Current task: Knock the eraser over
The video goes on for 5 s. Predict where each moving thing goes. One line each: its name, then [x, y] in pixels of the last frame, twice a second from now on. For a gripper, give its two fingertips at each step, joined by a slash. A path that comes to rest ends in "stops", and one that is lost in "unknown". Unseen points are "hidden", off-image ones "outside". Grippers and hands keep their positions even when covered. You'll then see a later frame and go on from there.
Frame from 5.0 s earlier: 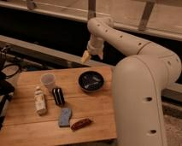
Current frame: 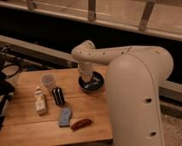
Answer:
robot's right gripper: [86, 81]/[87, 80] [85, 81]/[86, 80] [74, 77]/[75, 76] [66, 80]/[67, 80] [69, 79]/[69, 79] [68, 81]/[69, 80] [67, 81]/[68, 81] [61, 83]/[61, 83] [55, 82]/[56, 82] [59, 83]/[60, 82] [61, 83]/[62, 83]

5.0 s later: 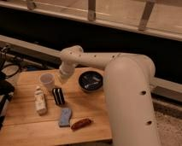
robot's right gripper: [61, 83]/[62, 83] [63, 84]/[64, 83] [63, 84]/[64, 83] [63, 84]/[64, 83] [63, 84]/[64, 83] [64, 84]/[64, 83] [64, 85]/[65, 84] [64, 85]/[65, 85] [64, 86]/[65, 85] stops

